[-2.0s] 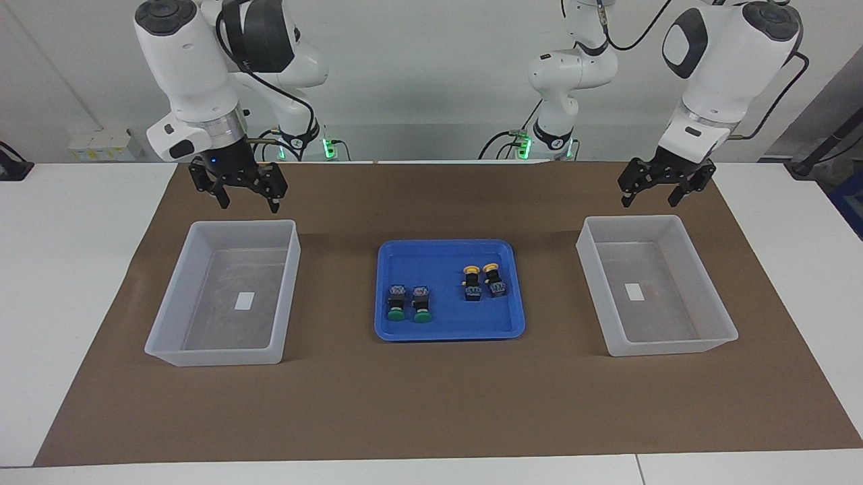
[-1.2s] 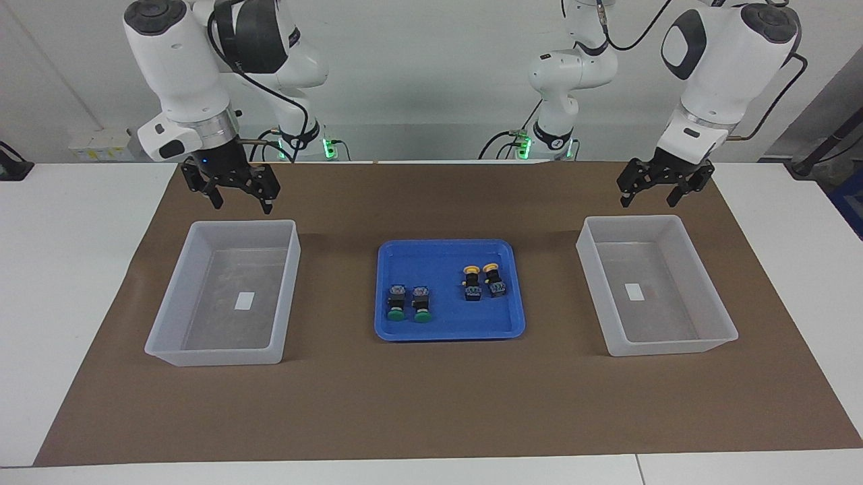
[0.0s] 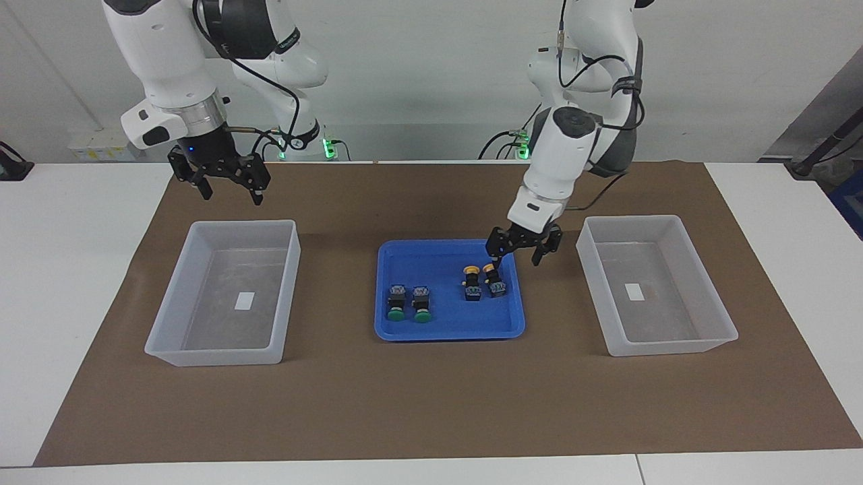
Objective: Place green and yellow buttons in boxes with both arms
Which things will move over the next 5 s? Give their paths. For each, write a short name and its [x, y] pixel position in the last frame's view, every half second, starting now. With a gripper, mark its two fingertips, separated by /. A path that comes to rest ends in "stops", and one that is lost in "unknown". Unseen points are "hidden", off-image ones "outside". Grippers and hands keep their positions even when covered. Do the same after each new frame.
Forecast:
yellow button: [472, 283] [472, 283] [472, 283] [472, 283] [470, 283] [468, 283] [514, 274] [604, 256] [643, 258] [643, 272] [631, 286]
robot's left gripper: [498, 268]/[534, 265] [461, 282]/[495, 280] [455, 298]/[489, 295] [453, 299]/[485, 296] [458, 299]/[474, 298] [460, 298]/[476, 297] [507, 292]/[524, 288] [600, 268]/[618, 266] [653, 269]/[670, 269] [638, 282]/[653, 281] [622, 306]/[637, 304]
robot's right gripper: [210, 196]/[257, 202] [210, 197]/[257, 202] [210, 197]/[257, 203] [210, 198]/[257, 203] [210, 198]/[257, 203] [218, 206]/[265, 210] [260, 233]/[305, 234] [331, 271]/[373, 272] [363, 288]/[404, 289] [383, 297]/[409, 297] [385, 304]/[407, 303]

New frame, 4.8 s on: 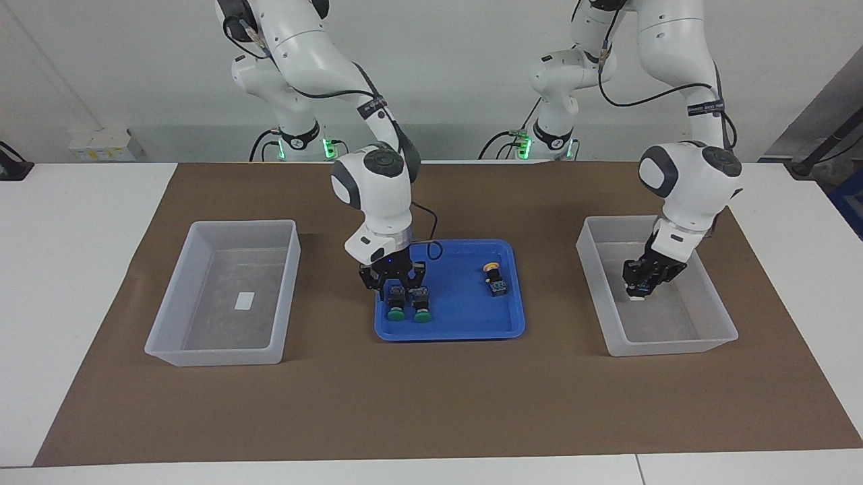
green button: [396, 302] [398, 302] [394, 303] [299, 300] [225, 298] [217, 316] [228, 330] stops
yellow button: [495, 279] [495, 279] [495, 279] [495, 279] [495, 279] [495, 279] [495, 279] [495, 277] [496, 277] [514, 282] [550, 288]
robot's left gripper: [632, 296]/[647, 294] [621, 307]/[636, 305] [629, 304]/[650, 302] [626, 286]/[643, 284] [551, 286]/[567, 283] [505, 284]/[522, 280] [491, 285]/[508, 280] [484, 283]/[500, 278] [484, 282]/[496, 279] [489, 286]/[500, 283] [537, 292]/[548, 287]
robot's right gripper: [383, 299]/[406, 299] [390, 303]/[410, 302] [386, 304]/[404, 304] [297, 299]/[317, 302] [212, 295]/[233, 296] [207, 315]/[227, 315] [214, 332]/[235, 331] [199, 319]/[245, 318] [274, 300]/[318, 300] [344, 301]/[387, 298] [395, 310]/[435, 306]

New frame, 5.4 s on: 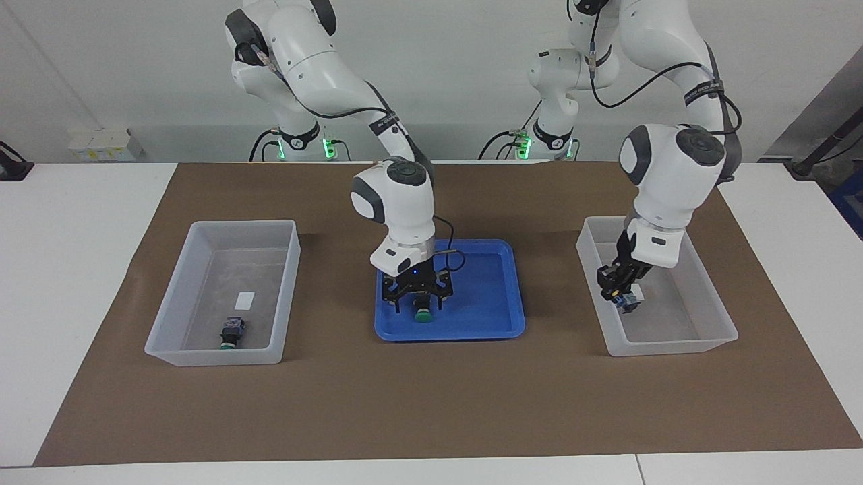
green button: [422, 303] [422, 303] [407, 305] [322, 295] [268, 298] [215, 302] [212, 320] stops
yellow button: [622, 294] [672, 288] [674, 281] [663, 284] [658, 289] [653, 294] stops
robot's left gripper: [607, 298]/[618, 293] [664, 288]/[676, 286] [663, 281]/[675, 280] [651, 284]/[664, 283] [650, 285]/[672, 282] [664, 278]/[685, 276] [659, 254]/[683, 253] [669, 218]/[696, 217] [679, 204]/[707, 203] [671, 212]/[699, 212] [669, 233]/[697, 233]
robot's right gripper: [399, 311]/[438, 309] [405, 309]/[433, 307] [404, 313]/[421, 312] [311, 298]/[330, 301] [220, 301]/[240, 302] [204, 306]/[223, 306] [202, 325]/[220, 325] [193, 326]/[221, 326] [186, 300]/[232, 302] [212, 246]/[260, 247] [227, 216]/[276, 216]

